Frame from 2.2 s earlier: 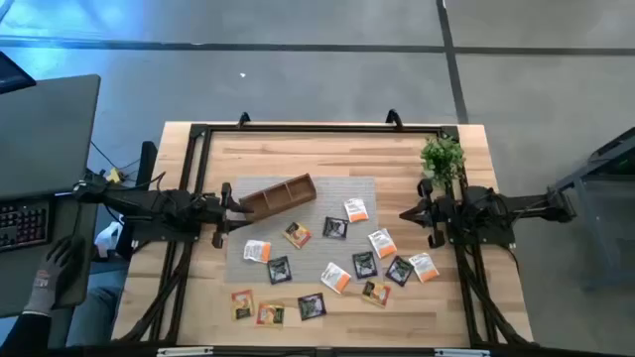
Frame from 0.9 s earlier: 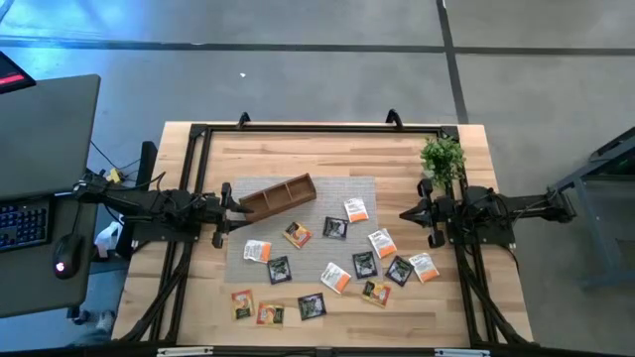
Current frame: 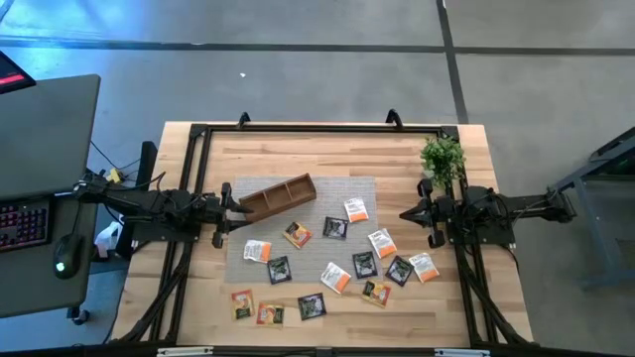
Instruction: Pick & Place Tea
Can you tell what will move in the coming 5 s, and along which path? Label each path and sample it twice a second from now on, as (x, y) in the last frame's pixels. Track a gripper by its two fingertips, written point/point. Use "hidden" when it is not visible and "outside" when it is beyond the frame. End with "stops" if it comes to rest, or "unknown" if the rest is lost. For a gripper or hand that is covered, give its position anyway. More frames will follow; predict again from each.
robot's left gripper: (254, 213)/(253, 223) (254, 213)/(253, 223) (254, 213)/(253, 223) (254, 213)/(253, 223) (254, 213)/(253, 223) (254, 213)/(253, 223) (254, 213)/(253, 223) (254, 213)/(253, 223) (254, 211)/(253, 221) (254, 211)/(253, 221) (251, 197)/(252, 206)
robot's right gripper: (399, 217)/(399, 216) (399, 217)/(399, 216) (399, 217)/(399, 216) (399, 217)/(399, 216) (399, 217)/(399, 216) (399, 217)/(399, 216) (399, 217)/(399, 216) (399, 217)/(399, 216) (399, 212)/(399, 211) (399, 213)/(399, 212) (404, 198)/(404, 197)

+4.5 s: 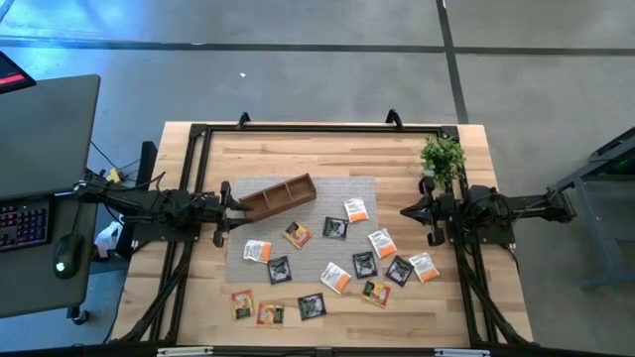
white and orange tea bag: (356, 210) (356, 210) (356, 210) (356, 210) (355, 210) (351, 206) (330, 195) (296, 185) stops
robot's left gripper: (254, 211)/(253, 221) (251, 197)/(252, 206) (237, 173)/(239, 182) (247, 168)/(251, 175) (248, 168)/(253, 176) (248, 168)/(253, 176) (248, 167)/(252, 175) (248, 167)/(252, 175) (248, 168)/(253, 176) (248, 168)/(253, 175) (259, 211)/(260, 217)
robot's right gripper: (399, 213)/(399, 212) (404, 198)/(404, 197) (386, 194)/(387, 185) (363, 193)/(366, 186) (357, 202)/(359, 195) (358, 201)/(358, 200) (330, 171)/(330, 170) (296, 172)/(296, 172) (295, 177)/(295, 177) (296, 177)/(296, 171) (290, 212)/(289, 205)

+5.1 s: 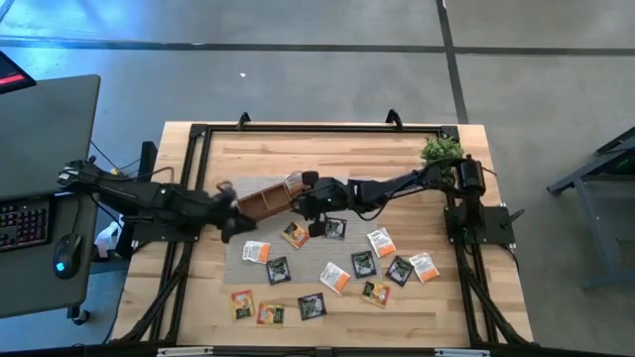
white and orange tea bag: (256, 252) (256, 252) (256, 252) (256, 252) (259, 250) (267, 243) (274, 235) (277, 231) (278, 231) (278, 231) (293, 196)
robot's left gripper: (255, 226)/(256, 230) (238, 243)/(244, 245) (243, 254)/(249, 257) (242, 252)/(245, 254) (248, 251)/(248, 251) (253, 246)/(253, 246) (263, 230)/(263, 230) (266, 227)/(266, 227) (266, 225)/(266, 225) (265, 222)/(268, 225) (265, 220)/(268, 224)
robot's right gripper: (291, 211)/(290, 204) (291, 211)/(291, 204) (294, 208)/(293, 201) (294, 208)/(293, 201) (294, 208)/(293, 201) (293, 222)/(292, 216) (281, 226)/(281, 221) (276, 229)/(276, 224) (276, 227)/(276, 226) (278, 223)/(278, 223) (297, 172)/(297, 172)

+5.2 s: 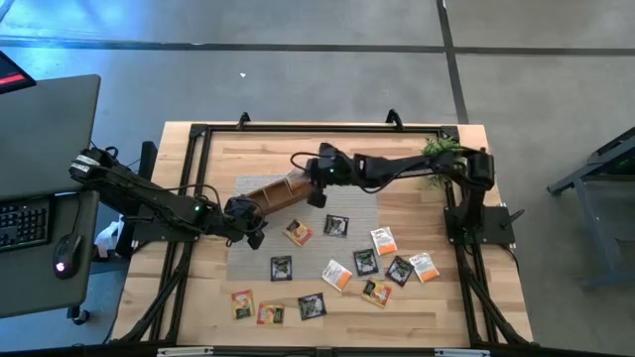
white and orange tea bag: (384, 241) (384, 241) (384, 241) (384, 241) (384, 241) (384, 241) (384, 241) (384, 241) (384, 241) (384, 240) (376, 229)
robot's right gripper: (302, 175)/(302, 174) (296, 176)/(296, 176) (297, 177)/(297, 177) (296, 174)/(297, 170) (293, 173)/(294, 168) (301, 179)/(301, 179) (299, 177)/(299, 177) (333, 209)/(333, 206) (381, 231)/(383, 220) (387, 232)/(390, 223) (380, 220)/(380, 219)

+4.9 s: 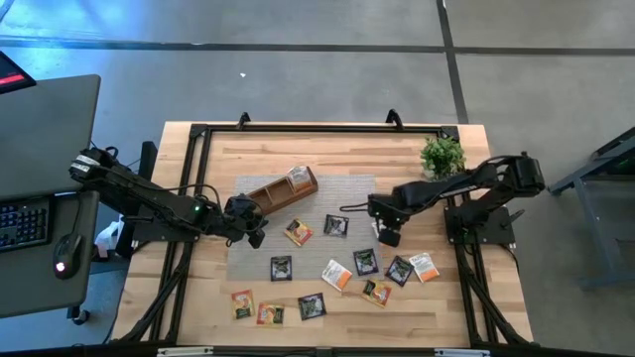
white and orange tea bag: (383, 234) (347, 210) (312, 185) (301, 181) stops
white and orange tea bag: (336, 276) (336, 276) (336, 276) (336, 276) (336, 276) (336, 276) (336, 276) (335, 274) (312, 202) (303, 184) (300, 183)
robot's right gripper: (387, 224)/(387, 223) (321, 168)/(321, 168) (308, 172)/(308, 172) (309, 174)/(309, 172) (305, 182)/(306, 175) (328, 259)/(324, 252) (332, 266)/(329, 259) (333, 264)/(332, 264) (309, 200)/(309, 199) (307, 175)/(307, 175) (305, 174)/(305, 174)

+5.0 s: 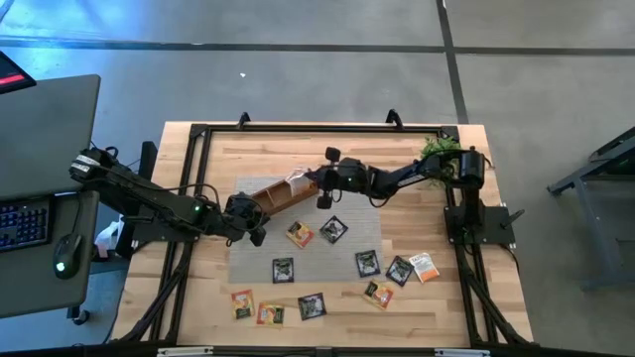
white and orange tea bag: (424, 267) (424, 267) (424, 267) (424, 267) (424, 267) (423, 267) (423, 266) (408, 258) (385, 244) (361, 230) (330, 207)
robot's right gripper: (305, 174)/(305, 174) (305, 175)/(305, 175) (305, 177)/(305, 173) (308, 197)/(308, 189) (392, 246)/(392, 238) (430, 256)/(433, 249) (427, 256)/(430, 251) (422, 254)/(426, 247) (424, 254)/(426, 251) (364, 220)/(365, 220) (324, 181)/(324, 181)

